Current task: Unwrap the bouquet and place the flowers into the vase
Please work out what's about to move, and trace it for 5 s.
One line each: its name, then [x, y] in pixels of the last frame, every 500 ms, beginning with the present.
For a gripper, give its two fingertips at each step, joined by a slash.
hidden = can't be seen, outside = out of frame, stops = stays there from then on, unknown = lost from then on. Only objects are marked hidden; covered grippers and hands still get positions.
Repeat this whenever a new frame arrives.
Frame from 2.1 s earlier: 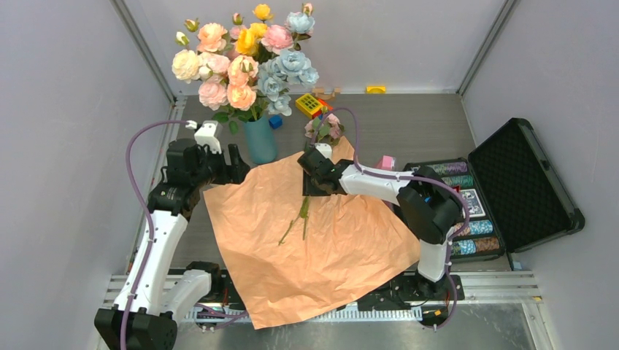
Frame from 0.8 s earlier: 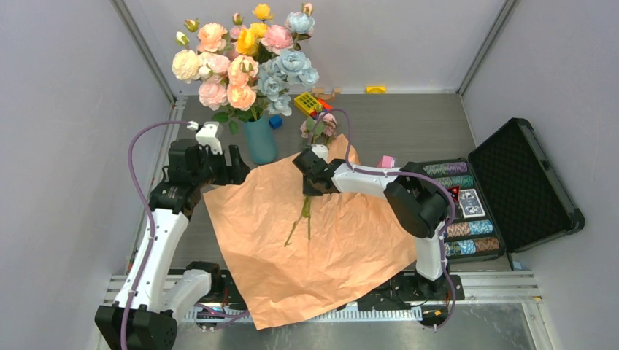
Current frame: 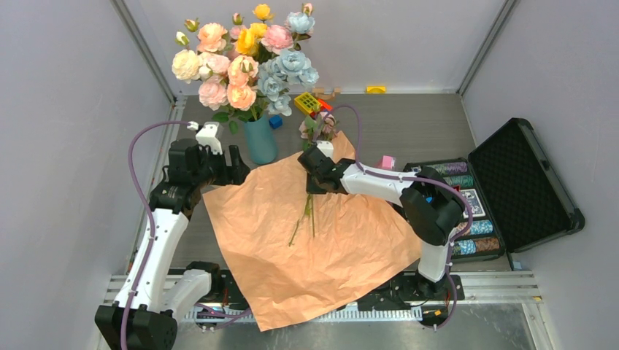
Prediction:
pink peony stem: [314, 170] [314, 173] [314, 173] [315, 172] [317, 171] [320, 167] [323, 153] [330, 141] [339, 132] stops
robot's left gripper: [227, 167]/[249, 169] [227, 167]/[249, 169] [227, 167]/[249, 169] [268, 192]/[286, 194] [291, 209]/[308, 210] [301, 210]/[316, 210] [301, 203]/[316, 203] [308, 187]/[322, 187] [342, 157]/[355, 157] [354, 146]/[361, 145] [348, 144]/[353, 144]
robot's right gripper: [310, 189]/[312, 189] [311, 194]/[315, 194] [309, 195]/[313, 195] [311, 196]/[312, 196] [314, 189]/[315, 189] [320, 188]/[321, 188] [325, 178]/[326, 179] [338, 172]/[339, 171] [348, 174]/[349, 174] [348, 183]/[349, 182] [345, 186]/[346, 185]

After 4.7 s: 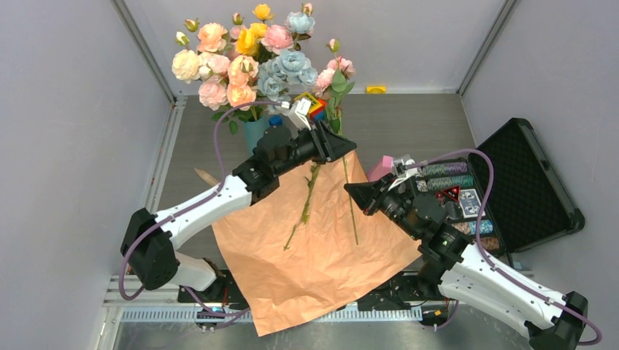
pink peony stem: [340, 129] [341, 128] [356, 112] [328, 92] [301, 71] [283, 56] [272, 46] [274, 51] [278, 56] [277, 59] [274, 61]
robot's left gripper: [349, 145]/[356, 144] [350, 145]/[351, 145] [357, 147]/[358, 148] [346, 150]/[347, 151] [304, 111]/[305, 113] [277, 73]/[278, 74] [271, 63]/[272, 65] [274, 68]/[275, 69] [274, 69]/[275, 71] [275, 76]/[276, 77] [273, 81]/[274, 82]
robot's right gripper: [346, 185]/[347, 184] [345, 186]/[346, 186] [346, 187]/[358, 183] [346, 186]/[365, 180] [338, 184]/[359, 177] [355, 175]/[375, 173] [358, 175]/[378, 174] [358, 176]/[377, 175] stops

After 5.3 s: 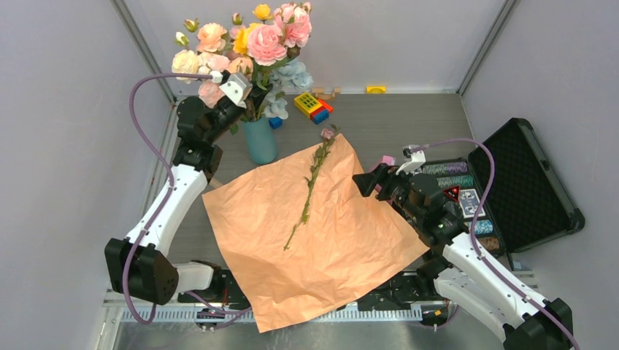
pink peony stem: [272, 63] [269, 66] [265, 68] [262, 71] [264, 77] [276, 96] [279, 103] stops
robot's left gripper: [270, 82]/[271, 83] [267, 86]/[269, 87] [266, 90]/[267, 91] [262, 92]/[264, 93] [262, 95]/[263, 96] [260, 99]/[267, 104] [253, 96]/[270, 108] [250, 106]/[270, 121] [241, 140]/[265, 149] [239, 170]/[263, 175] [234, 171]/[259, 176]
robot's right gripper: [355, 176]/[373, 175] [356, 176]/[375, 175] [357, 176]/[375, 176] [357, 176]/[375, 176] [357, 177]/[375, 176] [356, 177]/[374, 176] [355, 178]/[373, 177] [354, 180]/[372, 179] [351, 173]/[367, 174] [327, 181]/[341, 184] [313, 181]/[324, 182]

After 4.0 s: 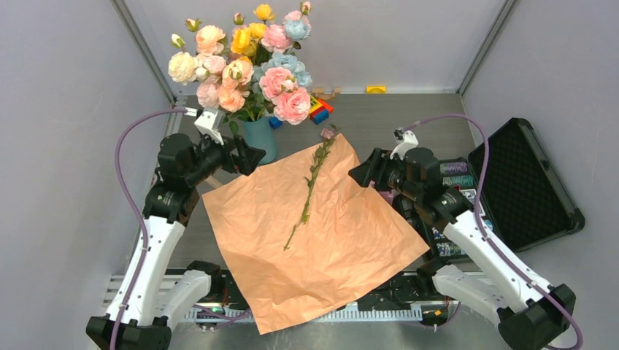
mauve rose stem: [311, 187] [311, 187] [311, 187] [311, 187] [316, 189] [318, 189] [298, 193] [290, 195] [285, 198] [280, 185] [257, 129]
robot's left gripper: [241, 142]/[265, 150] [239, 170]/[262, 175] [234, 171]/[259, 176] [234, 171]/[259, 176] [235, 172]/[259, 177] [252, 188]/[271, 187] [269, 190]/[284, 187] [280, 187]/[289, 184] [285, 182]/[287, 181] [284, 177]/[284, 177] [266, 133]/[267, 133]
robot's right gripper: [350, 172]/[366, 173] [326, 182]/[340, 185] [313, 181]/[324, 182] [311, 178]/[320, 179] [314, 177]/[314, 177] [316, 174]/[317, 174] [295, 186]/[295, 186] [288, 193]/[288, 193] [285, 198]/[285, 198] [285, 198]/[298, 189] [335, 170]/[357, 164]

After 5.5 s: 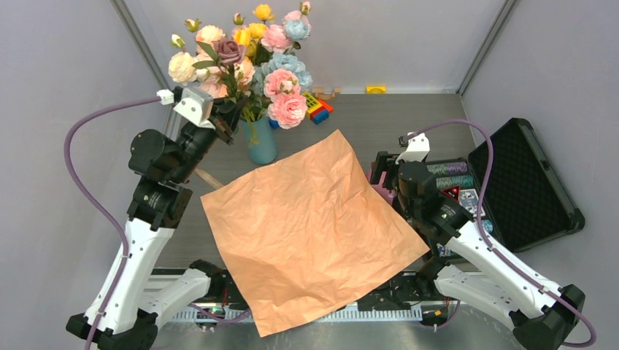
pink peony stem: [279, 107] [279, 107] [279, 107] [279, 107] [281, 107] [284, 106] [289, 104] stops
mauve rose stem: [233, 89] [215, 64] [218, 70] [229, 76] [233, 80] [231, 81] [228, 80] [223, 82] [218, 83] [219, 78] [226, 83]
robot's left gripper: [245, 94]/[246, 94] [235, 66]/[236, 67] [237, 69]/[238, 70] [243, 76]/[244, 76] [246, 80]/[247, 80] [244, 81]/[245, 81] [235, 78]/[236, 78] [236, 84]/[237, 84] [220, 83]/[221, 84] [224, 75]/[225, 75] [234, 86]/[235, 87]

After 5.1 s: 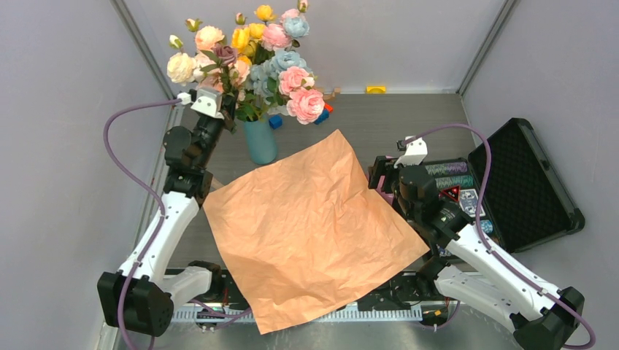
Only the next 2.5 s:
mauve rose stem: [229, 85] [229, 91] [229, 103] stops
robot's left gripper: [235, 89]/[236, 90] [237, 90]/[238, 91] [228, 94]/[246, 102] [214, 117]/[245, 130] [193, 158]/[226, 160] [187, 184]/[221, 185]
robot's right gripper: [370, 167]/[394, 166] [371, 168]/[395, 167] [372, 167]/[395, 166] [373, 169]/[397, 168] [390, 161]/[421, 164] [421, 161]/[453, 172]

